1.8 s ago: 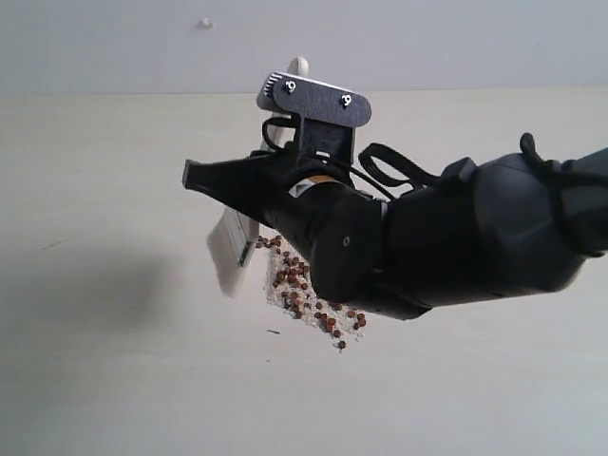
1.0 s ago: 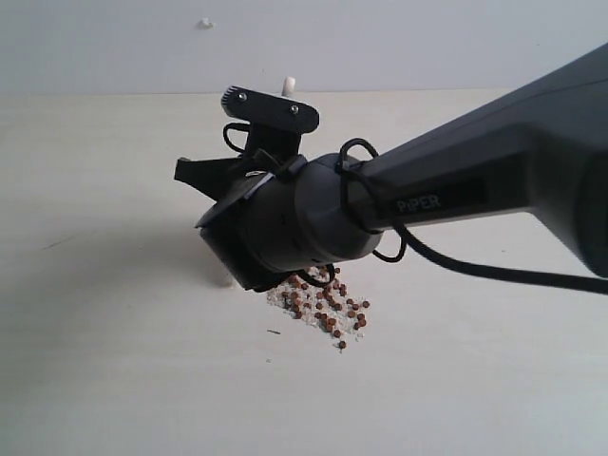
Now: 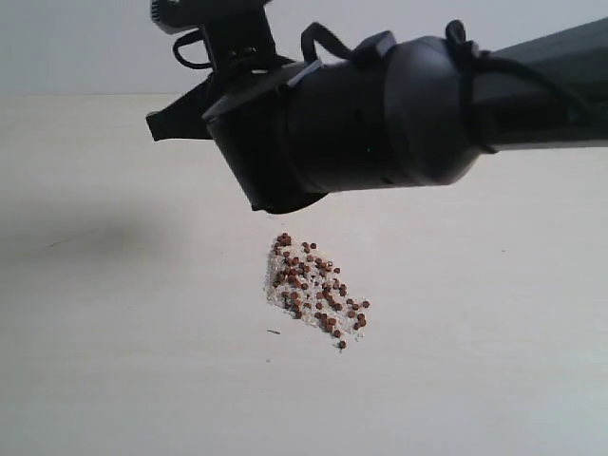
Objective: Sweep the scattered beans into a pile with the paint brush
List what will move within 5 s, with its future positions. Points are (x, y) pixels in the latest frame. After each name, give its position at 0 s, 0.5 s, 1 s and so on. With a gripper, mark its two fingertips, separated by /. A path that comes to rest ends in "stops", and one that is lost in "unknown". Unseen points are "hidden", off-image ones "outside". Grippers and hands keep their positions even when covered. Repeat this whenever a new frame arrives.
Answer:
wooden paint brush: hidden (359, 201) (367, 235) (376, 269) (347, 257) (328, 226) (339, 191) (358, 206) (337, 219) (331, 200) (332, 169)
robot's right gripper: (235, 91)/(250, 87) (393, 153)/(408, 147) (342, 209)/(358, 205) (366, 254)/(383, 254) (334, 238)/(349, 241) (324, 205)/(340, 209) (335, 177)/(351, 176) (363, 193)/(378, 191) (319, 200)/(333, 198) (315, 200)/(329, 199) (340, 139)/(356, 135)

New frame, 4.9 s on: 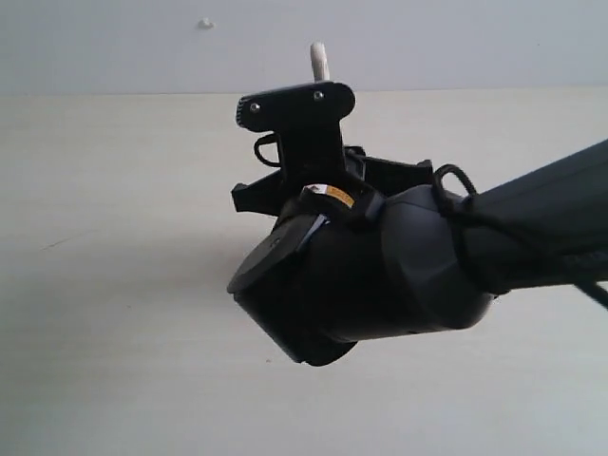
wooden paint brush: (334, 174) (324, 150) (313, 223) (291, 320) (282, 298) (278, 266) (273, 253) (275, 217) (347, 166) (448, 139) (461, 230)
robot's right gripper: (328, 157)/(343, 155) (272, 127)/(285, 115) (271, 210)/(275, 194) (270, 329)/(270, 316) (254, 291)/(254, 280) (254, 265)/(255, 255) (247, 254)/(248, 243) (246, 223)/(245, 210) (300, 110)/(306, 98) (409, 97)/(421, 95) (433, 214)/(443, 215)

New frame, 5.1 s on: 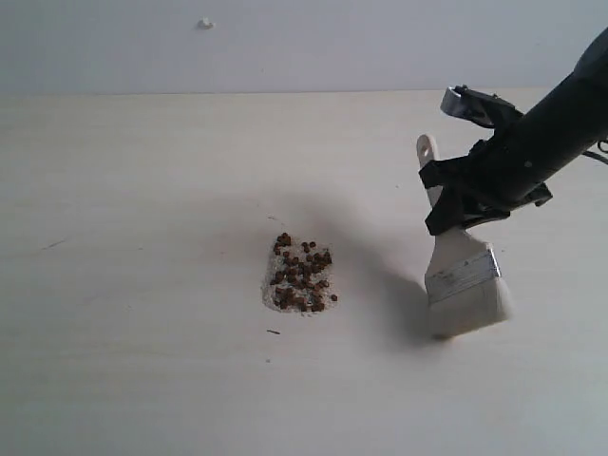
wooden paint brush: (459, 255) (461, 266) (457, 274) stops
robot's right gripper: (429, 231)/(439, 232) (425, 240)/(442, 242) (425, 189)/(462, 190) (518, 106)/(518, 106) (592, 122)/(592, 122) (594, 119)/(594, 119) outside outside outside outside outside

